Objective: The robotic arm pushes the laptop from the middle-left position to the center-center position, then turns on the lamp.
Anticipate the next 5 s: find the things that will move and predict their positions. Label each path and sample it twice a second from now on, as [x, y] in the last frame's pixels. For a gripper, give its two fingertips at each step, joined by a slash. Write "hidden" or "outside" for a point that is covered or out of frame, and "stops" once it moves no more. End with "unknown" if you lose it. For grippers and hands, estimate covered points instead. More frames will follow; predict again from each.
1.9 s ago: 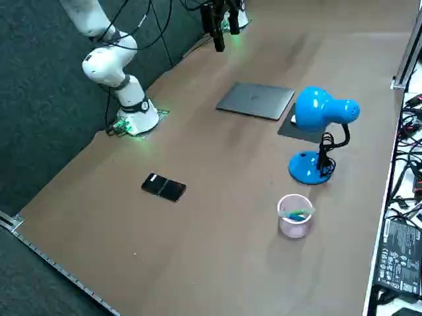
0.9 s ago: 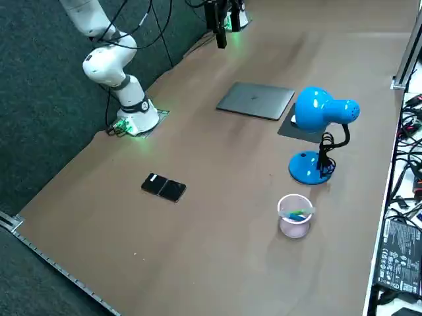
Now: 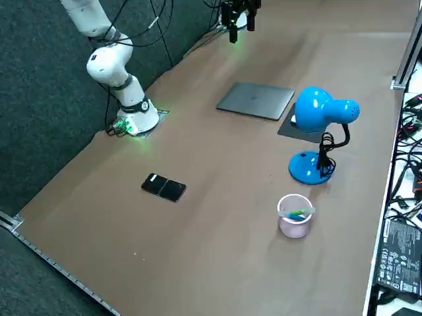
black robot gripper: [233, 41]/[251, 30] [240, 48]/[258, 39] [246, 54]/[264, 48] [251, 60]/[269, 57] [253, 67]/[269, 67] [252, 72]/[268, 73] [251, 75]/[265, 77] [251, 78]/[264, 81] [250, 81]/[263, 83] stops

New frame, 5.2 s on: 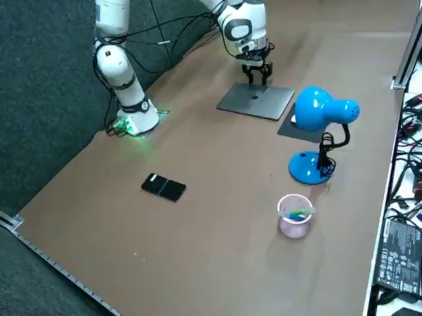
gray laptop: [256, 100] [256, 100] [256, 100] [255, 101] [253, 105] [250, 109] [248, 113] [246, 118] [244, 122] [242, 127] [241, 130]
black robot gripper: [251, 84]/[264, 85] [252, 84]/[264, 85] [251, 84]/[264, 85] [251, 85]/[264, 86] [249, 88]/[261, 89] [246, 91]/[258, 93] [243, 95]/[255, 96] [242, 98]/[254, 100] [240, 102]/[252, 105] [239, 106]/[250, 109] [240, 109]/[251, 111]

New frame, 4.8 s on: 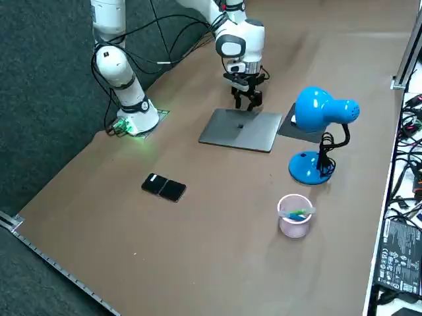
gray laptop: [241, 129] [241, 130] [241, 132] [241, 133] [240, 134] [239, 136] stops
black robot gripper: [238, 108]/[249, 111] [241, 110]/[253, 112] [244, 111]/[257, 114] [246, 113]/[259, 115] [244, 114]/[258, 117] [243, 116]/[257, 118] [243, 115]/[257, 117] [244, 109]/[259, 112] [247, 105]/[263, 107] [259, 105]/[271, 104] [272, 105]/[279, 102]

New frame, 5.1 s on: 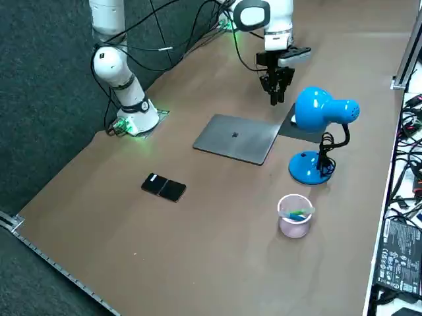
black robot gripper: [274, 105]/[281, 101] [276, 114]/[279, 109] [281, 125]/[282, 119] [286, 135]/[288, 129] [292, 145]/[293, 139] [295, 149]/[297, 144] [299, 151]/[300, 146] [302, 153]/[302, 149] [303, 154]/[303, 150] stops

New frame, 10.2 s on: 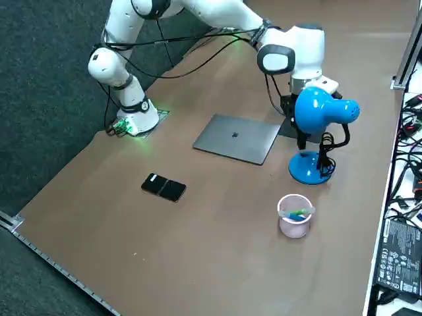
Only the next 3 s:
black robot gripper: [302, 149]/[303, 146] [297, 127]/[298, 125] [286, 102]/[287, 97] [273, 78]/[276, 70] [258, 63]/[264, 51] [242, 48]/[252, 32] [235, 40]/[246, 23]

